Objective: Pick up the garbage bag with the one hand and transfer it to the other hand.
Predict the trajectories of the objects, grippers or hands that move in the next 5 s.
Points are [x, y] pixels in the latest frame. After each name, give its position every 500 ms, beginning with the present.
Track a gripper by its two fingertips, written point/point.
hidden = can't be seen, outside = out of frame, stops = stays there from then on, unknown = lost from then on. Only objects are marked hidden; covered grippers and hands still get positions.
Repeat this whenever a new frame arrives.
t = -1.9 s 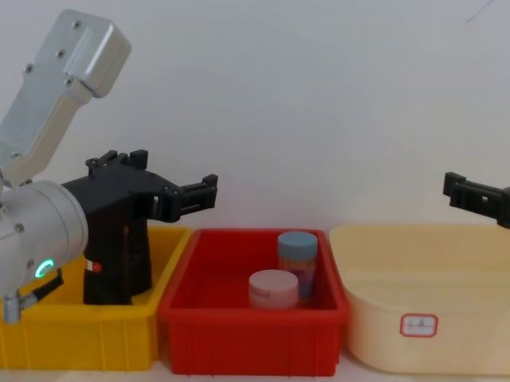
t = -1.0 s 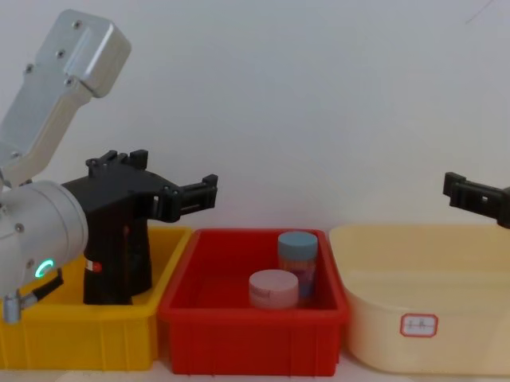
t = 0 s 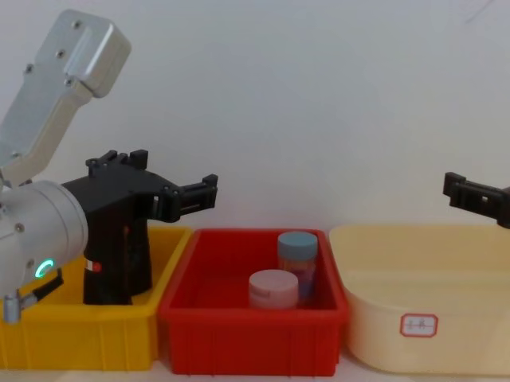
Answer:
left gripper: [211, 191]/[140, 163] [214, 189]/[143, 162] [222, 167]/[155, 144] [216, 147]/[154, 129] [161, 142]/[100, 130] [123, 158]/[62, 150] [108, 189]/[45, 181] [118, 208]/[59, 200] [135, 221]/[79, 212] [135, 237]/[81, 228] [137, 262]/[83, 251]

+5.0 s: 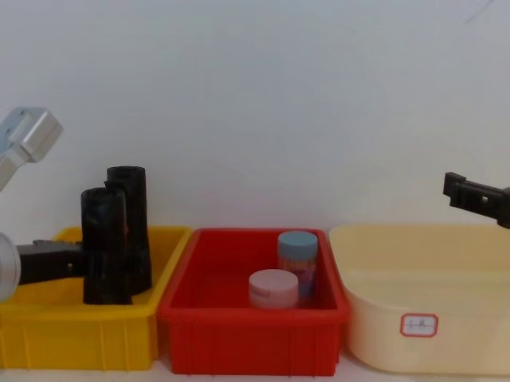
toothpick jar with pink lid: [273, 308] [273, 308] [273, 308] [273, 308] [273, 308] [273, 308] [273, 308] [274, 308] [274, 307] [279, 304] [284, 295]
left gripper: [137, 262]/[83, 251] [139, 267]/[85, 256] [131, 268]/[100, 261] stops
right gripper: [449, 185]/[508, 171] [449, 185]/[508, 171] [449, 185]/[508, 171] [396, 197]/[463, 185] [310, 214]/[372, 203] [253, 231]/[312, 220] [236, 254]/[293, 241] [237, 272]/[285, 259] [245, 286]/[280, 275] [254, 288]/[278, 280] [259, 278]/[283, 269]

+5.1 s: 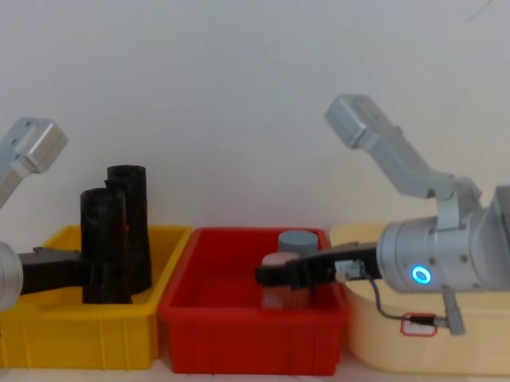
black garbage bag roll: [106, 261] [106, 261] [106, 261] [106, 261] [106, 261] [106, 261] [122, 189] [165, 105] [214, 56] [281, 68] [348, 88]
toothpick jar with pink lid: [285, 293] [325, 225] [410, 184] [503, 223] hidden hidden hidden hidden hidden hidden hidden
left gripper: [131, 268]/[100, 261] [131, 268]/[100, 261] [131, 268]/[100, 261] [131, 268]/[100, 261] [131, 268]/[100, 261] [131, 267]/[100, 260] [144, 189]/[116, 184] [188, 104]/[161, 102] [237, 55]/[213, 54] [304, 69]/[282, 68] [372, 88]/[354, 86]
right gripper: [260, 275]/[284, 267] [304, 201]/[328, 196] [387, 162]/[413, 157] [481, 200]/[508, 195] outside outside outside outside outside outside outside

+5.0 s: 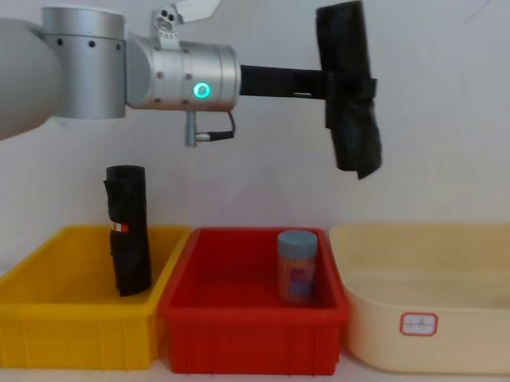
black garbage bag roll: [348, 88] [375, 103] [385, 119] [389, 121] [378, 131] [373, 133] [382, 129] [392, 129] [393, 126] [393, 122] [395, 122]
left gripper: [372, 88]/[354, 86] [399, 103]/[381, 100] [409, 119]/[392, 115] [413, 123]/[396, 119] [401, 132]/[384, 127] [396, 134]/[379, 130] [405, 130]/[389, 126] [415, 131]/[399, 126] [416, 127]/[401, 123] [417, 124]/[401, 120] [419, 124]/[403, 120]
right gripper: outside [465, 207]/[494, 179] [413, 176]/[456, 142] [364, 174]/[415, 145] [373, 176]/[416, 152] [371, 179]/[415, 158] [359, 173]/[410, 155] [365, 164]/[416, 148] [370, 165]/[421, 151] [369, 166]/[420, 152] [361, 166]/[412, 152]

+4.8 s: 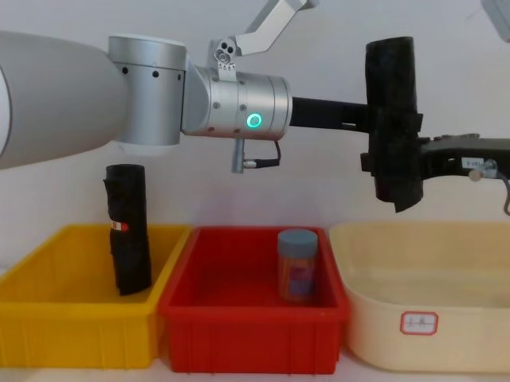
black garbage bag roll: [394, 122] [397, 123] [395, 123] [394, 124] [393, 125] [394, 125] [441, 130] [468, 157] [454, 230] [450, 247] [452, 248]
left gripper: [418, 123]/[402, 119] [421, 124]/[405, 120] [419, 124]/[403, 120] [422, 124]/[397, 120] [425, 125]/[390, 120] [430, 126]/[382, 120] stops
right gripper: [366, 162]/[418, 148] [354, 170]/[404, 157] [350, 175]/[395, 163] [352, 175]/[391, 164] [353, 174]/[387, 165] [357, 174]/[387, 166] [407, 176]/[436, 168] [435, 199]/[465, 193] [424, 194]/[473, 187] [416, 187]/[468, 179] [411, 183]/[462, 174]

